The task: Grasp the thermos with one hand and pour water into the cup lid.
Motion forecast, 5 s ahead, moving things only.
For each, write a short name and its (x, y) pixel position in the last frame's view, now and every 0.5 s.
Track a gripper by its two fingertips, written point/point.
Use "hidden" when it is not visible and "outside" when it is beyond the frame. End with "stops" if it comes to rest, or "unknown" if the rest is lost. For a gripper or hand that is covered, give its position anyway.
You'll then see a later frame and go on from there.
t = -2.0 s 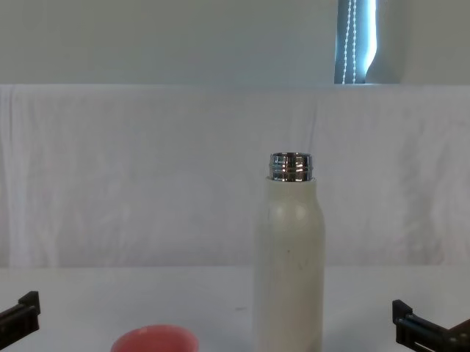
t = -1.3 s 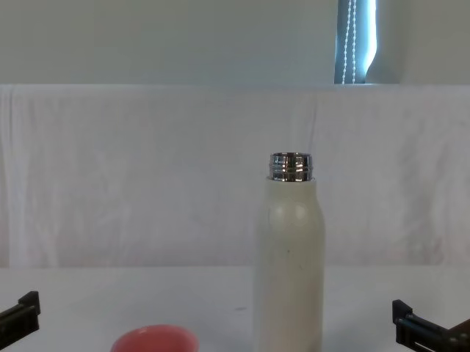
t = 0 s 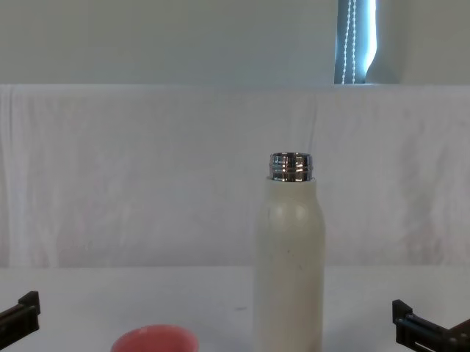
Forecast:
cream thermos with steel neck: (289, 263) (289, 263) (289, 263) (289, 263) (289, 262) (287, 261) (286, 262) (279, 262) (286, 250) (300, 235) (302, 233)
robot's right gripper: (395, 296)/outside (361, 293)/(432, 284) (326, 286)/(394, 274) (298, 275)/(364, 263) (278, 280)/(342, 268) (265, 277)/(328, 266) (254, 275)/(317, 265) (243, 272)/(305, 263) (245, 271)/(304, 262) (263, 239)/(325, 230) (267, 236)/(329, 227)

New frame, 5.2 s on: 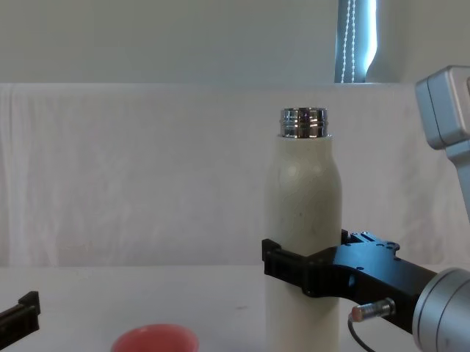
cream thermos with steel neck: (303, 232) (303, 232) (303, 232) (303, 232) (297, 238) (285, 255) (274, 269) (277, 258) (274, 269) (275, 275) (283, 274)
robot's right gripper: (267, 236)/(329, 228) (266, 236)/(328, 227) (266, 236)/(328, 228) (266, 236)/(328, 228) (263, 240)/(326, 225) (247, 266)/(304, 222) (249, 298)/(291, 235) (257, 292)/(288, 223) (258, 310)/(276, 236) (263, 314)/(273, 240) (274, 314)/(281, 242)

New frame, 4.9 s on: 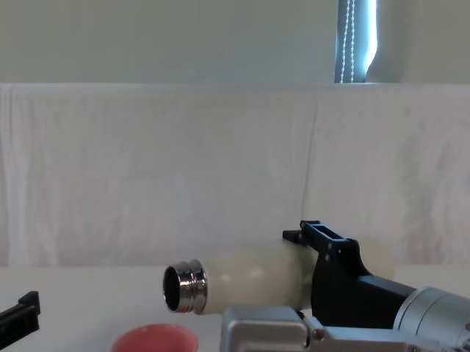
cream thermos with steel neck: (282, 274) (289, 274) (287, 271) (287, 266) (288, 261) (286, 263) (284, 268) (281, 275) (278, 282) (292, 267) (308, 253)
robot's right gripper: (272, 315)/(279, 242) (280, 315)/(284, 243) (279, 312)/(281, 240) (280, 305)/(280, 234) (281, 300)/(281, 229) (280, 303)/(280, 231) (278, 309)/(279, 236) (269, 319)/(284, 245) (264, 321)/(286, 248) (260, 291)/(303, 227) (276, 271)/(330, 227)

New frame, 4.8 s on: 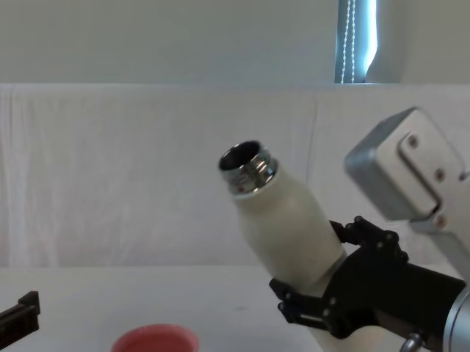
cream thermos with steel neck: (302, 257) (317, 248) (316, 247) (316, 250) (316, 252) (308, 253) (300, 257) (297, 259) stops
robot's right gripper: (269, 278)/(320, 226) (284, 263)/(341, 233) (279, 261)/(336, 243) (281, 262)/(338, 251) (282, 262)/(339, 252) (275, 264)/(331, 252) (267, 266)/(321, 256) (266, 270)/(319, 261) (262, 269)/(315, 260) (263, 273)/(317, 264) (262, 276)/(319, 266)

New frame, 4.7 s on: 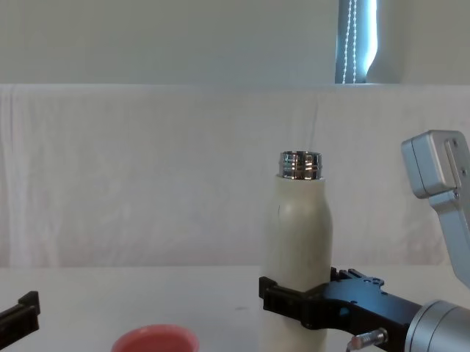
robot's right gripper: (263, 275)/(320, 266) (263, 276)/(320, 265) (275, 272)/(335, 261) (302, 273)/(364, 261) (339, 291)/(406, 279) (360, 308)/(431, 293) (364, 313)/(436, 298) (363, 321)/(435, 306) stops

